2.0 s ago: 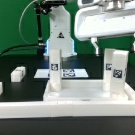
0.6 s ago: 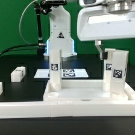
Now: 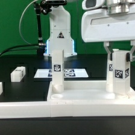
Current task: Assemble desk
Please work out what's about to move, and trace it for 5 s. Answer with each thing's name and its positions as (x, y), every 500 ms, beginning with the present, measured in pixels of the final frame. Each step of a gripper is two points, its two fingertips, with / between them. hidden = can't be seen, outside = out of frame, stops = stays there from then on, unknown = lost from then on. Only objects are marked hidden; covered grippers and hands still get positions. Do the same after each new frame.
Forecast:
white desk leg with tags: (121, 74) (121, 74) (124, 74) (124, 74) (124, 74) (123, 74) (123, 74) (122, 75) stops
gripper: (115, 60)/(129, 60) (117, 61)/(124, 61) (129, 61)/(130, 62) (121, 61)/outside (111, 61)/outside (116, 61)/(130, 61) (116, 61)/(123, 62) (117, 61)/(118, 63) (112, 62)/(129, 63) (110, 61)/outside (118, 62)/(133, 61)

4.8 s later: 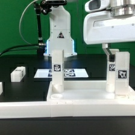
gripper: (113, 61)/outside (119, 61)/(129, 62) (127, 62)/(129, 64) (125, 62)/outside (117, 64)/outside (112, 63)/outside (117, 63)/(128, 63) (119, 63)/(122, 65) (114, 63)/(130, 65) (109, 64)/outside (112, 65)/outside

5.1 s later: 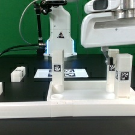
gripper: (113, 64)/outside (118, 64)/(130, 64) (119, 63)/(127, 64) (122, 63)/(126, 64) (115, 64)/outside (115, 67)/outside (121, 67)/(134, 67) (117, 67)/(128, 68) (119, 67)/(121, 69) (117, 66)/(130, 69) (112, 67)/(134, 68)

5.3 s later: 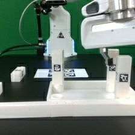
gripper: (113, 65)/outside (117, 65)/(131, 65) (115, 65)/(123, 67) (119, 65)/(120, 67) (120, 65)/(118, 68) (106, 54)/(103, 57) (95, 51)/(91, 54) (84, 50)/(82, 51) (49, 40)/(56, 36) (41, 43)/(55, 39) (8, 52)/(28, 49)

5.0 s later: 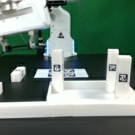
gripper: (8, 52)/(28, 49) (4, 55)/(24, 52) outside/(20, 61) (2, 64)/(22, 62) (2, 70)/(21, 68) (4, 71)/(22, 70) (6, 72)/(24, 71) (13, 71)/(17, 71) (15, 71)/(15, 71) (11, 70)/(21, 69) (12, 74)/(29, 73)

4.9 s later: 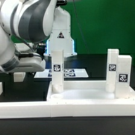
white desk leg with tags: (20, 74) (20, 74) (22, 74) (22, 73) (21, 65) (21, 53) (20, 44) (13, 46) (33, 45) (46, 46) (48, 48)
gripper: (12, 73)/(29, 73) (11, 74)/(28, 74) (15, 74)/(24, 74) (16, 74)/(24, 74) (14, 63)/(22, 63) (14, 51)/(23, 51) (12, 39)/(22, 38) (3, 32)/(14, 32) (27, 32)/(39, 32) (41, 30)/(54, 30) (43, 33)/(55, 33)

